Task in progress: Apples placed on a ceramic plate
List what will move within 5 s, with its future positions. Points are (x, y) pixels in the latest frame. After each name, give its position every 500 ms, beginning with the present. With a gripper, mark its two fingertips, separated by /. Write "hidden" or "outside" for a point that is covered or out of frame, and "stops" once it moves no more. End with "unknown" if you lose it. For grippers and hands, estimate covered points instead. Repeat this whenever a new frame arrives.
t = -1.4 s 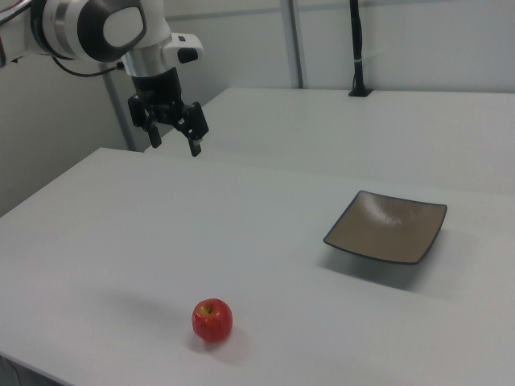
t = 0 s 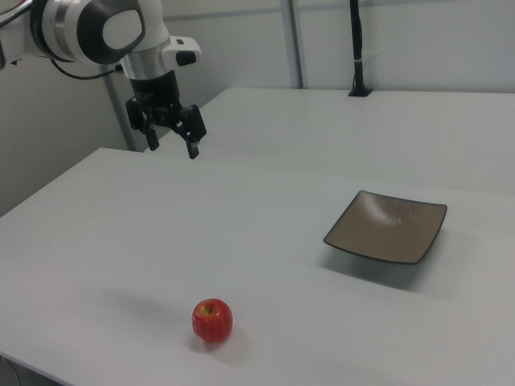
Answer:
red apple: (212, 321) (212, 321) (212, 321) (212, 321) (212, 321) (212, 321) (212, 321) (213, 321) (213, 318) (213, 287) (209, 230)
gripper: (194, 157)/(158, 150) (181, 175)/(140, 170) (174, 218)/(132, 214) (202, 256)/(161, 254) (217, 284)/(178, 283) (232, 305)/(193, 303) (235, 322)/(196, 319) (235, 329)/(198, 325) (232, 330)/(202, 327) (231, 294)/(201, 290) (217, 217)/(186, 212)

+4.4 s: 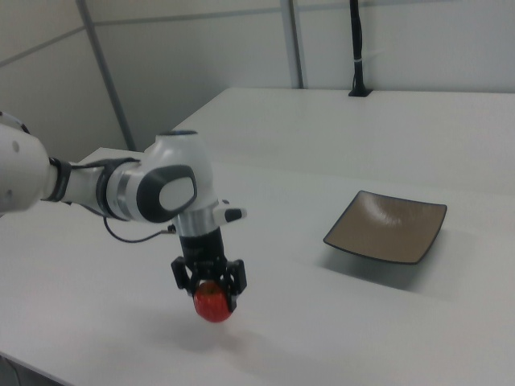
red apple: (213, 301) (210, 243) (207, 186) (267, 175) (323, 188) (363, 200) (371, 208) (379, 216) (385, 221) stops
gripper: (232, 310)/(202, 307) (221, 235)/(190, 230) (224, 195)/(192, 189) (289, 184)/(256, 181) (359, 186)/(326, 188) (383, 210)/(353, 213) (389, 222)/(360, 224) (395, 222)/(361, 225) (397, 212)/(360, 215) (371, 168)/(332, 170) (273, 139)/(236, 131)

